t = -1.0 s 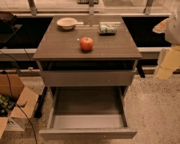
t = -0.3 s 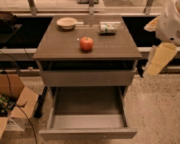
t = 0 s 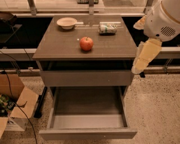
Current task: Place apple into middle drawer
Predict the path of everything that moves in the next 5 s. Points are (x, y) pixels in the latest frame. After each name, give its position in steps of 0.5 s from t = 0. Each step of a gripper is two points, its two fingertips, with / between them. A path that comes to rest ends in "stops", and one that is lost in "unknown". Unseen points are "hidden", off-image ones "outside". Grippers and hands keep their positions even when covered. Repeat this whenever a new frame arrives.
robot gripper: (135, 72)/(134, 27) (128, 70)/(130, 25) (114, 62)/(119, 21) (99, 53)/(105, 17) (89, 49)/(95, 19) (85, 49)/(90, 23) (82, 51)/(87, 26) (82, 52)/(87, 30) (83, 51)/(87, 34) (84, 49)/(86, 39) (84, 50)/(86, 40)

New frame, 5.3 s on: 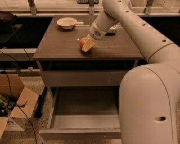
red apple: (86, 44) (89, 43) (91, 41) (96, 44) (105, 58) (108, 74) (108, 81) (107, 83) (105, 90) (104, 98) (103, 107)
robot gripper: (84, 51)/(85, 40) (87, 50)/(88, 38) (90, 49)/(91, 36) (94, 52)/(96, 39) (103, 68)/(104, 53) (106, 82)/(107, 69) (107, 89)/(107, 76) (105, 91)/(106, 79) (104, 97)/(105, 86) (103, 106)/(104, 95) (101, 114)/(102, 104)

